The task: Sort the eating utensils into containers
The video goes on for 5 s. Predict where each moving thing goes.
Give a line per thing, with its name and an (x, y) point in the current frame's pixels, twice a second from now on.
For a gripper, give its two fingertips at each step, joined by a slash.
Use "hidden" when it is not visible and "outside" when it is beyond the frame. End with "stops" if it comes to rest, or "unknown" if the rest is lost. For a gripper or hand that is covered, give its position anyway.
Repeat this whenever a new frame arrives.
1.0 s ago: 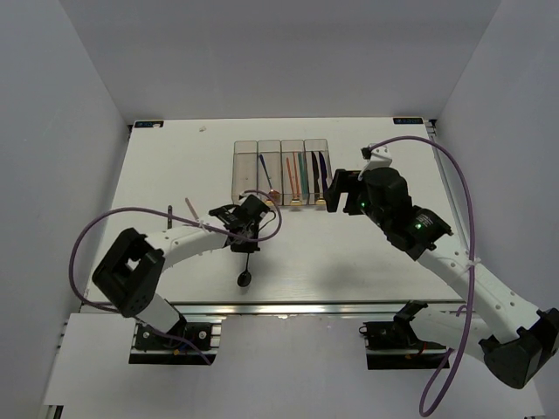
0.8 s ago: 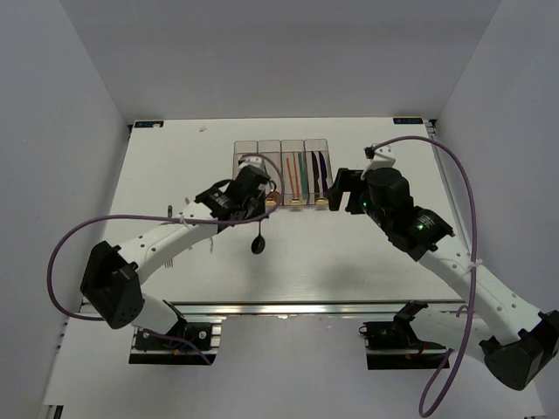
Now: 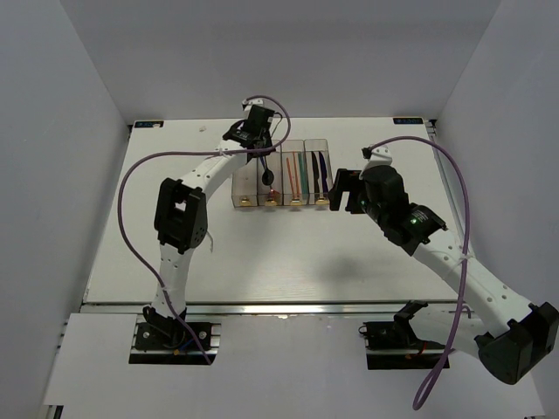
black spoon: (265, 158) (271, 169) (268, 176) stops
pink-handled fork: (201, 225) (201, 225) (201, 225) (201, 225) (201, 225) (201, 225) (203, 223) (210, 211) (252, 143) (248, 166) (247, 170)
robot's left gripper: (265, 150)/(265, 150) (266, 156)/(271, 155) (229, 147)/(256, 138) (180, 209)/(202, 194) (192, 217)/(206, 207) (193, 218)/(205, 210) (198, 218)/(198, 218) (199, 208)/(199, 208) (254, 134)/(254, 134) (250, 167)/(250, 167) (244, 167)/(251, 166)
robot's right gripper: (330, 193)/(358, 193) (330, 193)/(359, 193) (329, 195)/(358, 193) (325, 204)/(352, 200) (325, 208)/(352, 203) (324, 209)/(350, 204) (323, 209)/(350, 205) (323, 209)/(350, 205) (327, 209)/(354, 205) stops

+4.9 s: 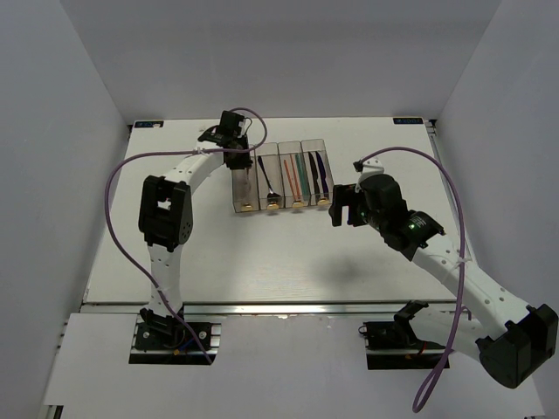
dark-handled fork: hidden (169, 237) (169, 239) (172, 245) (172, 248) (174, 245) (190, 221) (246, 156) (247, 166) (250, 176) (249, 178)
robot's left gripper: (245, 167)/(250, 166) (209, 163)/(231, 156) (151, 232)/(173, 216) (165, 244)/(176, 237) (163, 247)/(176, 239) (173, 240)/(173, 240) (191, 206)/(191, 206) (246, 151)/(246, 151) (247, 162)/(248, 162) (238, 163)/(254, 159) (165, 163)/(194, 150)
robot's right gripper: (331, 210)/(358, 205) (330, 210)/(358, 205) (325, 213)/(351, 206) (321, 217)/(346, 209) (321, 217)/(345, 209) (321, 217)/(346, 209) (328, 210)/(354, 204) (333, 201)/(360, 196) (332, 205)/(360, 200) (333, 202)/(361, 198) (352, 188)/(383, 186)

